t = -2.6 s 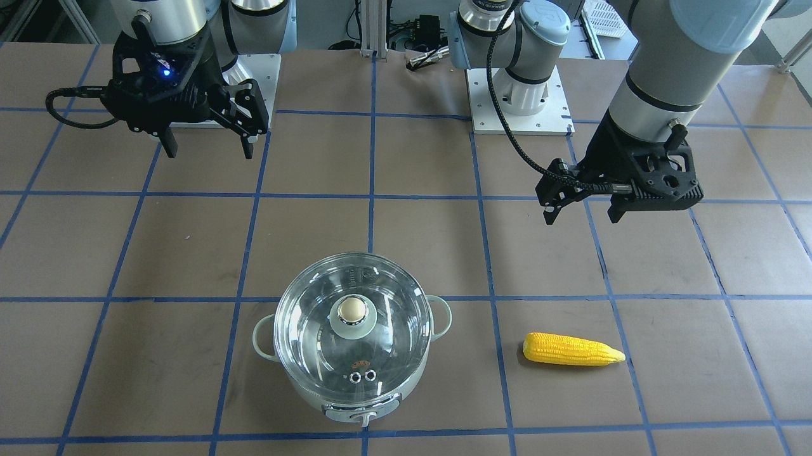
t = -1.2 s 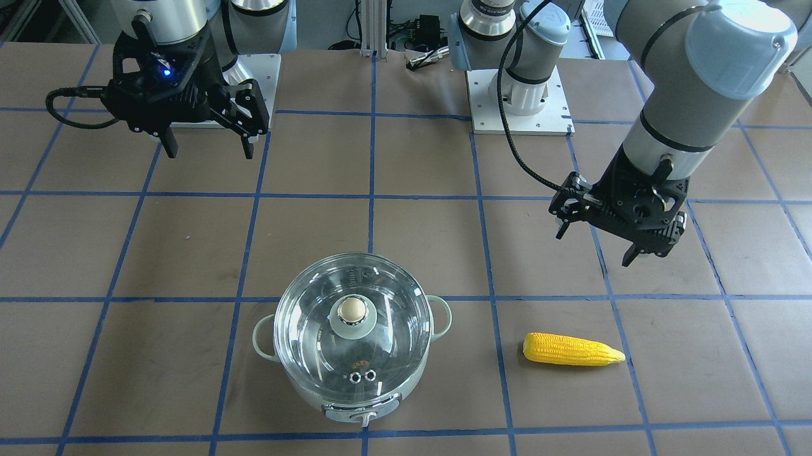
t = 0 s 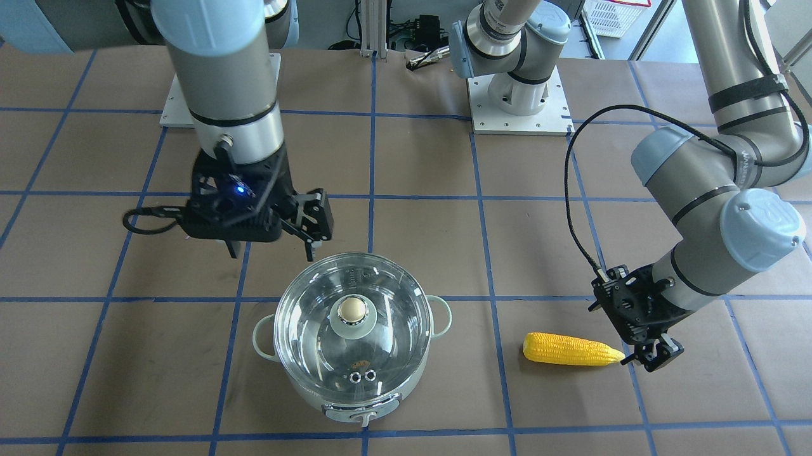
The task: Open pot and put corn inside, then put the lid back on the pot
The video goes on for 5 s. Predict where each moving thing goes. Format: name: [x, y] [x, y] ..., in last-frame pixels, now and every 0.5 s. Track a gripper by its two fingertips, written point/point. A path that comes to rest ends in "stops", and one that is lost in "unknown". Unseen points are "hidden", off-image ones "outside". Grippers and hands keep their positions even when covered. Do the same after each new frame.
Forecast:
glass pot lid: [353, 320] [353, 320] [353, 320] [351, 320] [346, 318] [305, 276] [264, 211] [238, 168] stops
yellow corn cob: [572, 350] [572, 350] [572, 350] [572, 350] [572, 350] [564, 341] [538, 312] [503, 297] [449, 308] [395, 320] [361, 329]
robot's left gripper: [626, 357]/[595, 310] [610, 378]/[587, 329] [595, 377]/[577, 330] [587, 372]/[570, 326] [583, 372]/[567, 327] [581, 360]/[573, 338] [584, 334]/[573, 310] [508, 302]/[499, 285] [423, 330]/[417, 313] [375, 342]/[372, 325] [365, 344]/[362, 327]
robot's right gripper: [304, 254]/[236, 249] [376, 310]/[316, 304] [385, 324]/[328, 322] [373, 328]/[339, 326] [366, 323]/[334, 322] [304, 257]/[267, 256] [254, 171]/[217, 169] [256, 163]/[219, 163] stops

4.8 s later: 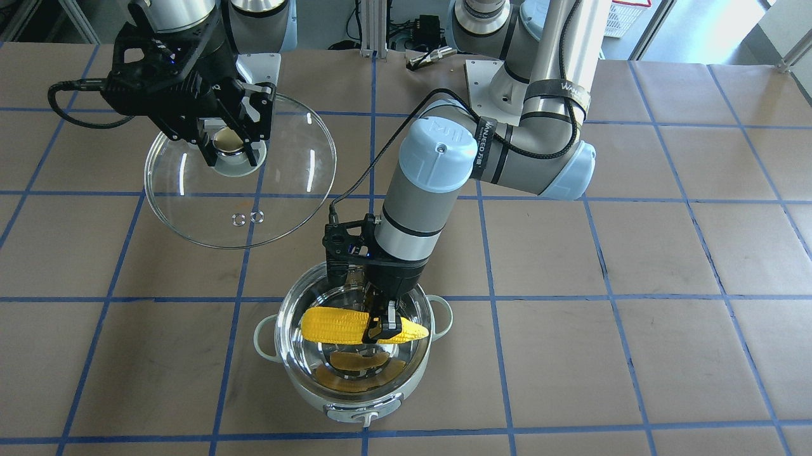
glass pot lid: [240, 168] [237, 170] [235, 170] [234, 169] [241, 194] [255, 229] [331, 295] [342, 308] [349, 314] [355, 316] [357, 317]
yellow corn cob: [362, 327] [359, 334] [358, 341] [358, 348] stops
robot's left gripper: [366, 342]/[363, 326] [366, 345]/[362, 328] [376, 352]/[354, 308] [400, 334]/[367, 289] [512, 329]/[457, 291] [568, 283]/[504, 262] [601, 222]/[535, 220] [585, 211]/[524, 214] [581, 213]/[522, 217] stops
robot's right gripper: [256, 164]/[219, 163] [254, 164]/[217, 163] [251, 164]/[214, 164] [251, 164]/[214, 163] [251, 166]/[214, 165] [268, 222]/[231, 222] [345, 295]/[312, 292] [356, 315]/[325, 311] [361, 318]/[331, 315] [367, 320]/[337, 317] [372, 324]/[342, 322]

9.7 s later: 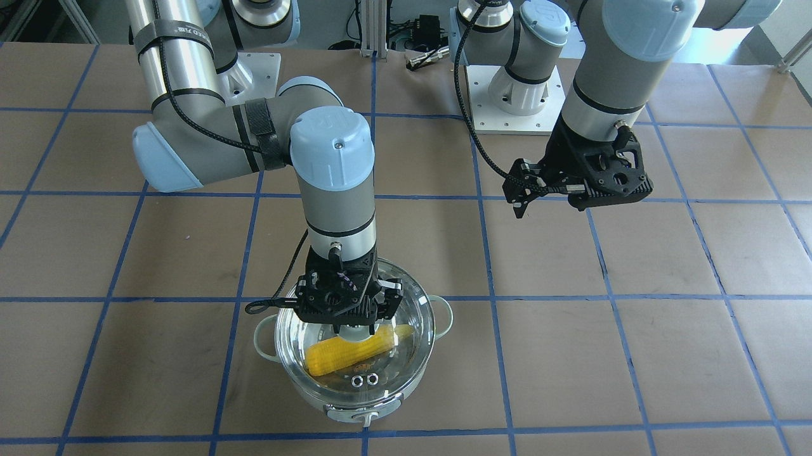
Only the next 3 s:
robot's right gripper: [370, 332]/[340, 330] [371, 330]/[340, 328] [368, 329]/[338, 327] [369, 329]/[337, 328] [364, 294]/[302, 293] [255, 208]/[187, 204] [239, 149]/[172, 145]

